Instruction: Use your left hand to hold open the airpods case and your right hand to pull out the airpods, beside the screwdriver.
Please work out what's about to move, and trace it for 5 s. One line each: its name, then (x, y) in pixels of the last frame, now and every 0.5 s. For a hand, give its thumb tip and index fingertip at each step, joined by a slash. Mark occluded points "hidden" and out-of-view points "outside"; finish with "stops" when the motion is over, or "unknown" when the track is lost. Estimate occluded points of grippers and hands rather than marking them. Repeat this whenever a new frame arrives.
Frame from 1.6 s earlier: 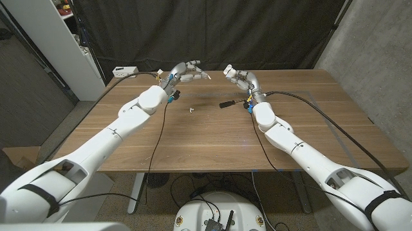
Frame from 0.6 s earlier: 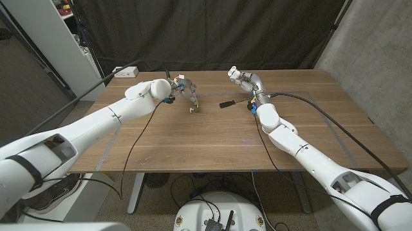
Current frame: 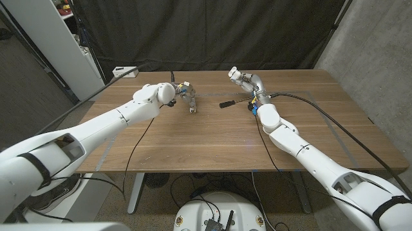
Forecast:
white AirPods case: (234, 73) (239, 79) (244, 85) (248, 89) (252, 92) (261, 75) (265, 36) (258, 19) (256, 34) (254, 49) (250, 57)
left robot hand: (193, 109)/(195, 108) (193, 108)/(196, 108) (194, 106)/(196, 105) (197, 95)/(196, 89) (199, 84)/(195, 74) (198, 82)/(195, 72) (199, 81)/(195, 72) (200, 79)/(196, 70) (207, 59)/(206, 51) (215, 38)/(216, 32) (222, 32)/(225, 29)
right robot hand: (232, 80)/(236, 74) (237, 85)/(241, 80) (242, 91)/(246, 86) (245, 94)/(250, 90) (249, 98)/(254, 94) (257, 82)/(263, 77) (259, 46)/(266, 40) (252, 32)/(260, 23) (251, 45)/(258, 38) (250, 58)/(256, 52) (247, 65)/(253, 59)

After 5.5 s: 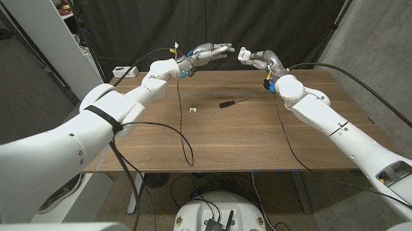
white AirPods case: (244, 55) (240, 54) (237, 55) (238, 61) (243, 70) (247, 84) (248, 96) (252, 104) (254, 107) (255, 109) (256, 111)
left robot hand: (228, 47)/(234, 49) (230, 50)/(235, 52) (230, 53)/(235, 55) (221, 55)/(227, 56) (209, 55)/(213, 50) (208, 54)/(209, 44) (207, 57)/(206, 44) (205, 57)/(203, 44) stops
right robot hand: (241, 62)/(247, 56) (237, 62)/(243, 56) (234, 62)/(240, 56) (235, 67)/(241, 60) (241, 74)/(246, 69) (244, 88)/(249, 83) (247, 100)/(251, 95) (251, 108)/(253, 103) (255, 112)/(256, 106) (257, 114)/(257, 108) (259, 115)/(258, 109)

